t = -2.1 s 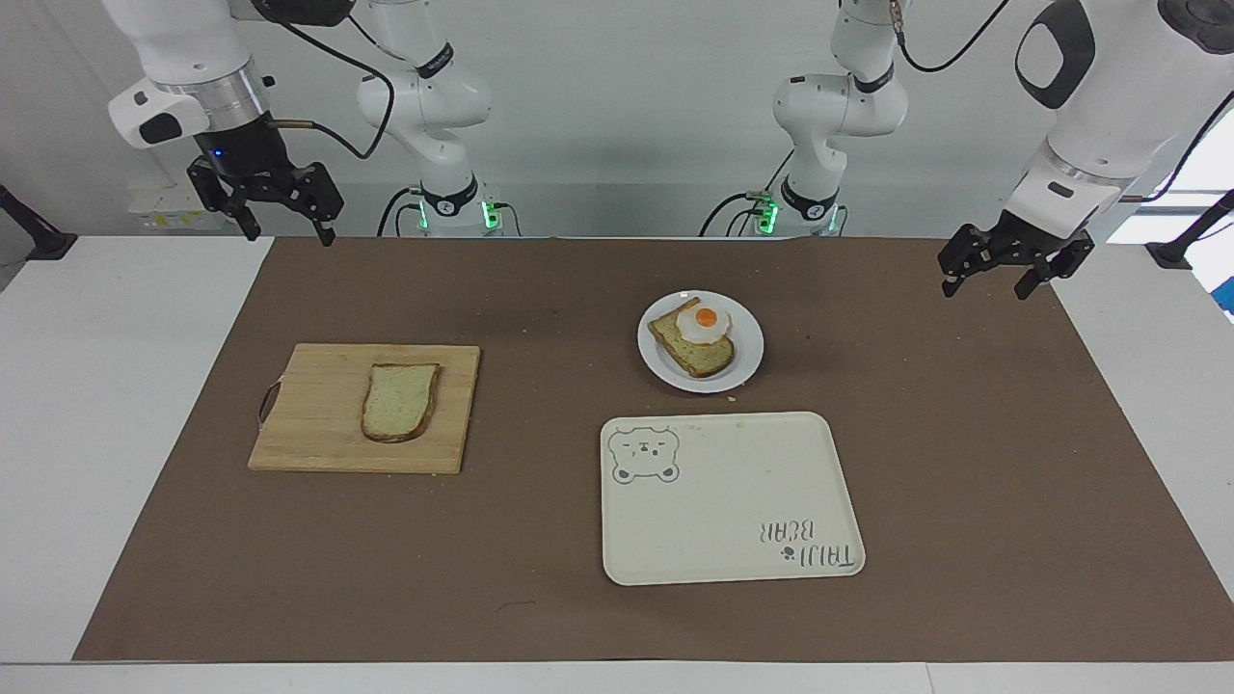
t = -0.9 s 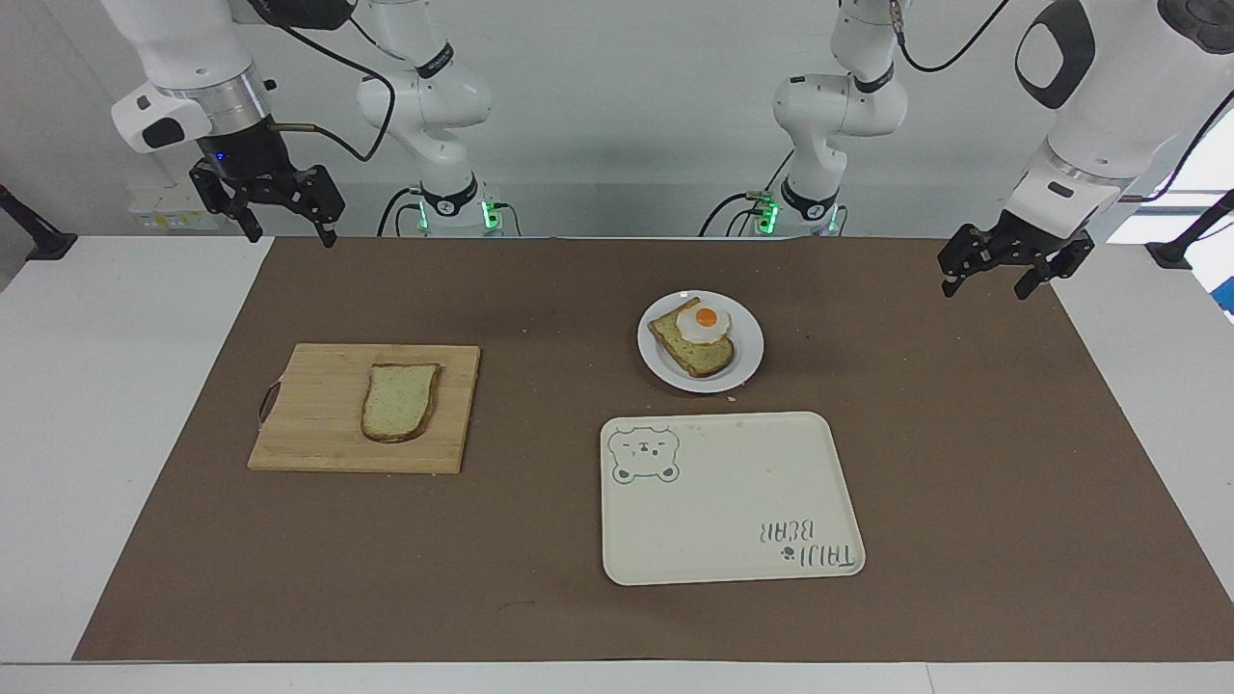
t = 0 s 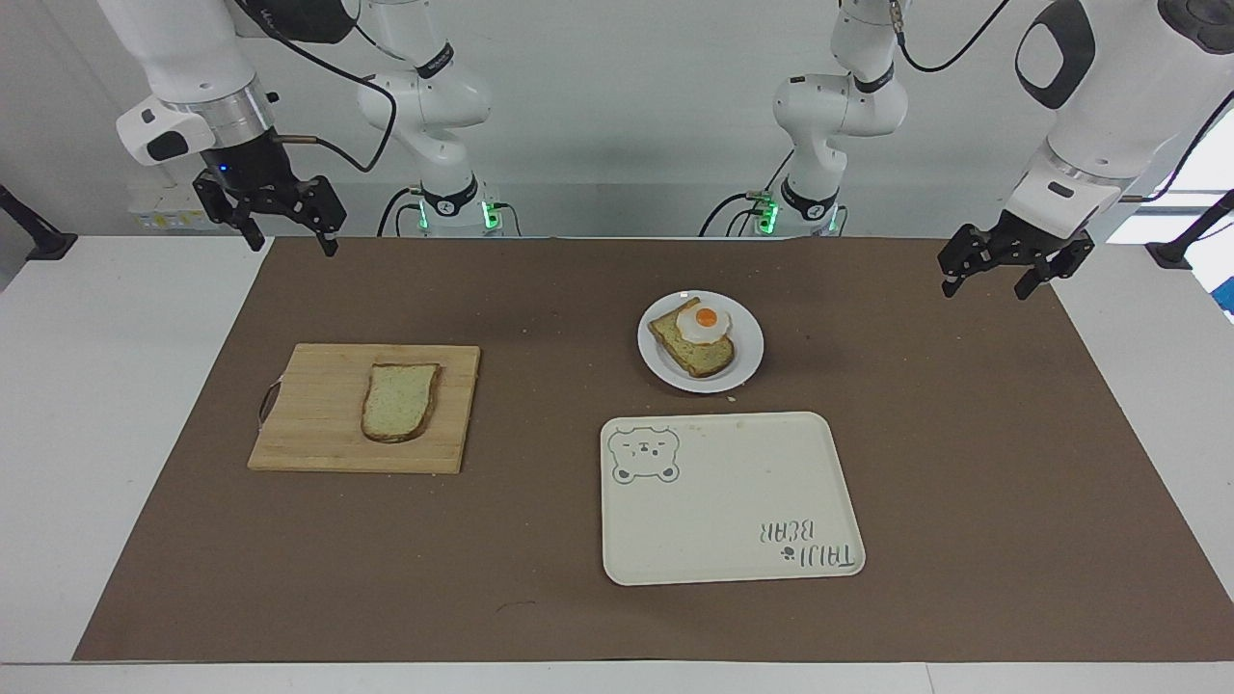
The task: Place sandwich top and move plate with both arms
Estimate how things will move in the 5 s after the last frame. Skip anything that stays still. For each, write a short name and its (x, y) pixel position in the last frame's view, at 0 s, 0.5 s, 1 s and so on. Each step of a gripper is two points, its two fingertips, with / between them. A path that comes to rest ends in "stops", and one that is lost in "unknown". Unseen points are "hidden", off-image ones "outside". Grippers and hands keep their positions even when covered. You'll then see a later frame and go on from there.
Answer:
plain bread slice: (399, 401) (399, 401) (399, 401) (399, 401) (399, 401) (400, 402) (413, 393) (438, 371) (550, 355) (648, 331) (688, 324)
robot's right gripper: (261, 247)/(330, 252) (281, 300)/(348, 299) (315, 395)/(372, 390) (341, 401)/(391, 393) (363, 402)/(394, 396) (369, 401)/(382, 398) (373, 399)/(376, 398) (387, 363)/(391, 362) (519, 348)/(522, 347) (619, 328)/(622, 328) (666, 311)/(669, 310)

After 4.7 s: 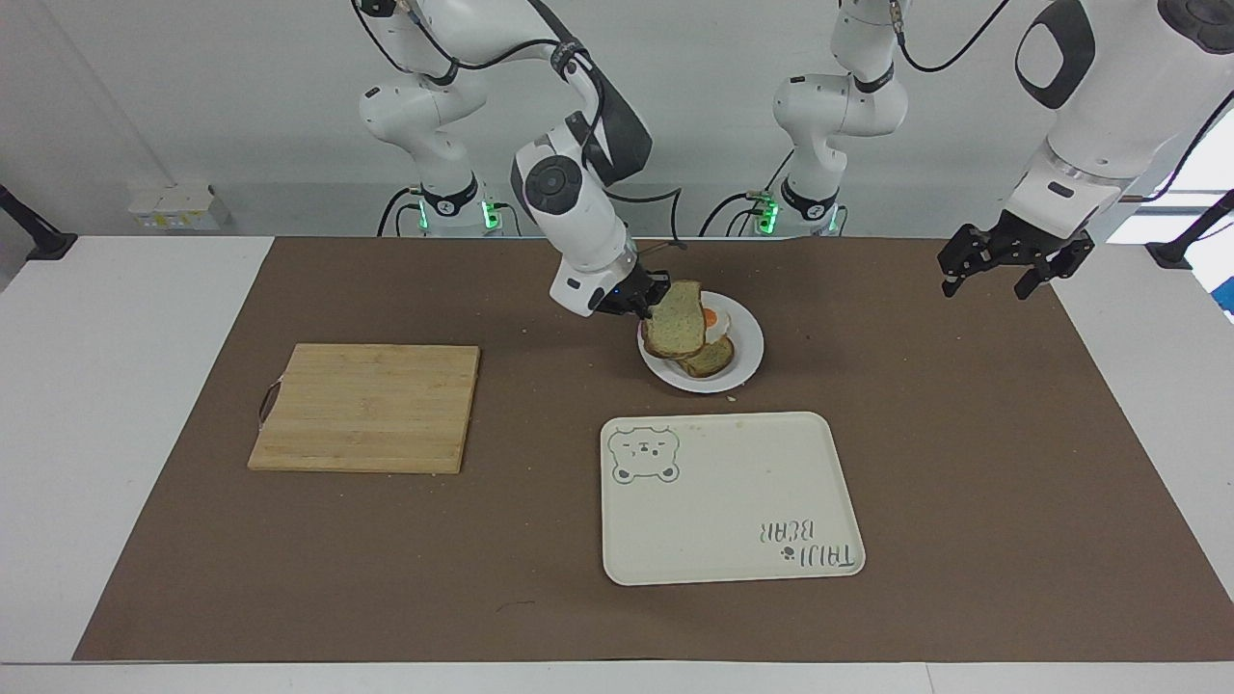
plain bread slice: (675, 318) (698, 329) stops
robot's left gripper: (951, 291)/(1018, 293) (951, 291)/(1018, 293) (951, 291)/(1018, 293) (951, 291)/(1018, 293) (951, 291)/(1018, 293) (951, 291)/(1018, 293) (951, 291)/(1018, 293) (951, 291)/(1018, 293) (897, 304)/(951, 311) (822, 327)/(861, 342) (772, 325)/(801, 343)
robot's right gripper: (644, 316)/(647, 315) (673, 321)/(676, 321) (670, 332)/(681, 329) (604, 361)/(656, 351) (477, 356)/(536, 354) (366, 302)/(429, 304) (277, 257)/(346, 264) (249, 234)/(317, 244) stops

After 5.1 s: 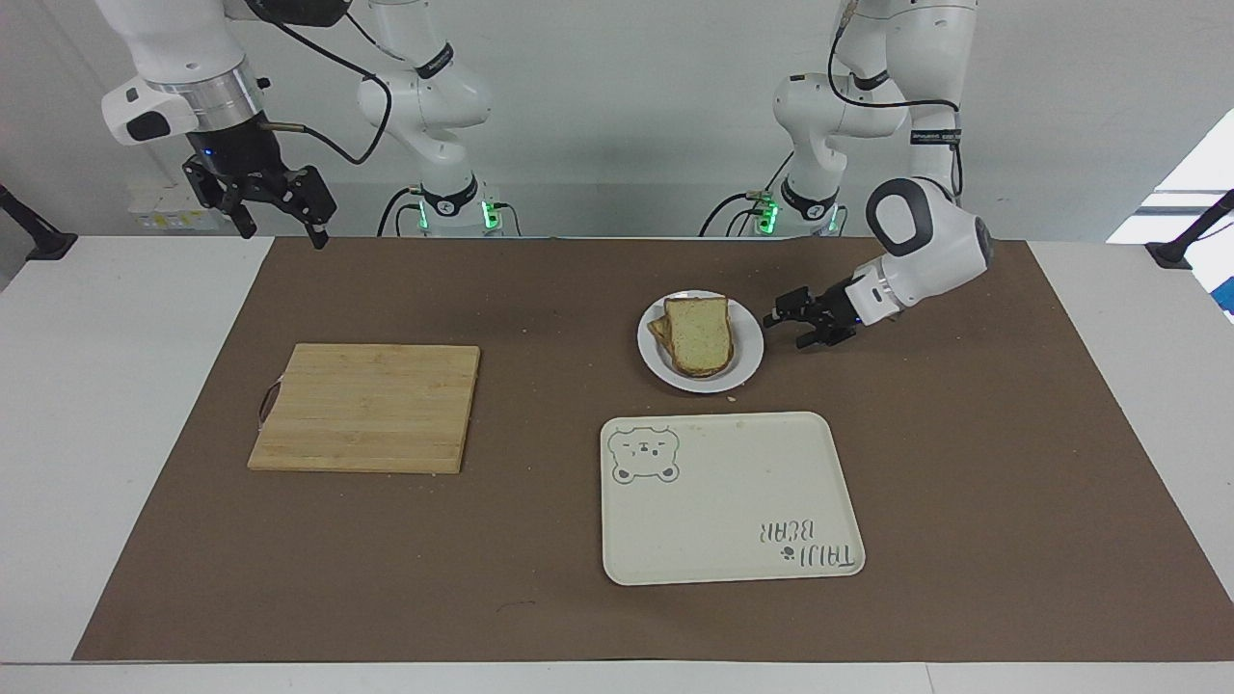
plain bread slice: (698, 334) (698, 334) (696, 332) (711, 344) (736, 379) (754, 440) (744, 490) stops
white round plate: (700, 341) (700, 341) (698, 341) (714, 351) (740, 387) (758, 448) (750, 498) stops
toasted bread slice: (692, 339) (692, 339) (690, 338) (705, 349) (730, 383) (746, 440) (738, 490) stops
robot's left gripper: (765, 325)/(795, 343) (740, 327)/(757, 337) (735, 332)/(738, 334) (760, 341)/(761, 342) (784, 371)/(786, 372) (805, 425)/(806, 426) (794, 470)/(796, 471) (816, 471)/(834, 476) (866, 429)/(913, 432) (928, 346)/(992, 348) (948, 273)/(1016, 275)

